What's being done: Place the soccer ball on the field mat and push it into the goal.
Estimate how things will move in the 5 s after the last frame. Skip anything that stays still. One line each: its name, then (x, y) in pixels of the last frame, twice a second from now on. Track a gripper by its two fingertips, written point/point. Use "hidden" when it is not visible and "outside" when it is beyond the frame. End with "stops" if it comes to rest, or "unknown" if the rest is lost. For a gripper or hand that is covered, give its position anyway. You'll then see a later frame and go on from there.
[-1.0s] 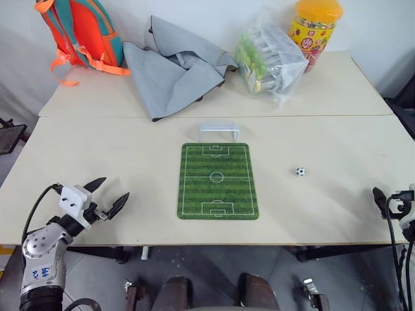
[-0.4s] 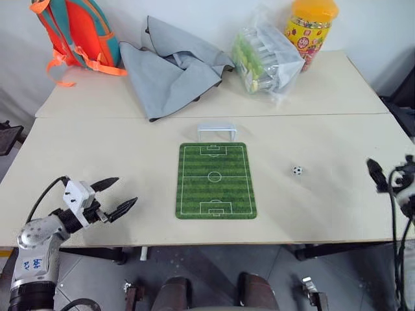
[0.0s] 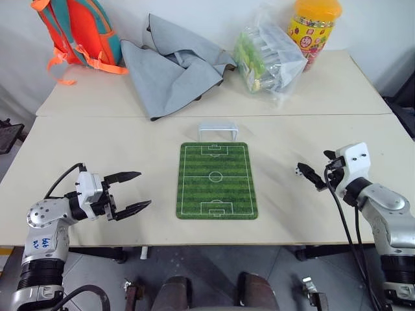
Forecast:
small black and white soccer ball: (299, 171) (299, 171) (292, 169) (233, 196) (214, 205) (210, 205) (207, 204) (205, 204) (205, 205) stops
left gripper: (141, 174)/(152, 201) (143, 176)/(152, 204) (144, 176)/(154, 204) (153, 181)/(160, 210) (153, 185)/(160, 214) (152, 185)/(160, 214) (151, 184)/(160, 213) (151, 183)/(160, 212) (152, 180)/(161, 209) (153, 177)/(161, 207) (152, 183)/(158, 213)
right gripper: (298, 163)/(324, 152) (282, 175)/(303, 164) (281, 170)/(290, 164) (226, 201)/(228, 190) (210, 212)/(209, 201) (205, 212)/(204, 201) (203, 211)/(201, 200) (201, 210)/(199, 199) (202, 209)/(200, 196) (202, 208)/(201, 194) (199, 209)/(199, 203)

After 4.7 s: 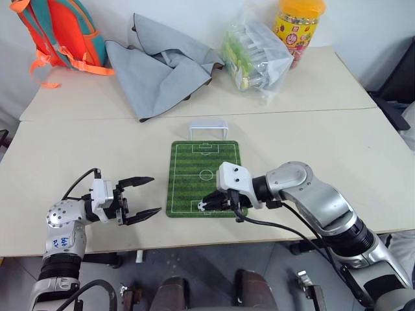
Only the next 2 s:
small black and white soccer ball: (202, 206) (202, 203) (203, 178) (208, 149) (211, 131)
left gripper: (154, 179)/(162, 208) (150, 185)/(156, 216) (146, 183)/(151, 214) (133, 167)/(145, 192) (125, 157)/(141, 178)
right gripper: (202, 207)/(202, 200) (197, 210)/(197, 205) (206, 189)/(208, 184) (244, 182)/(245, 174) (266, 178)/(268, 167)

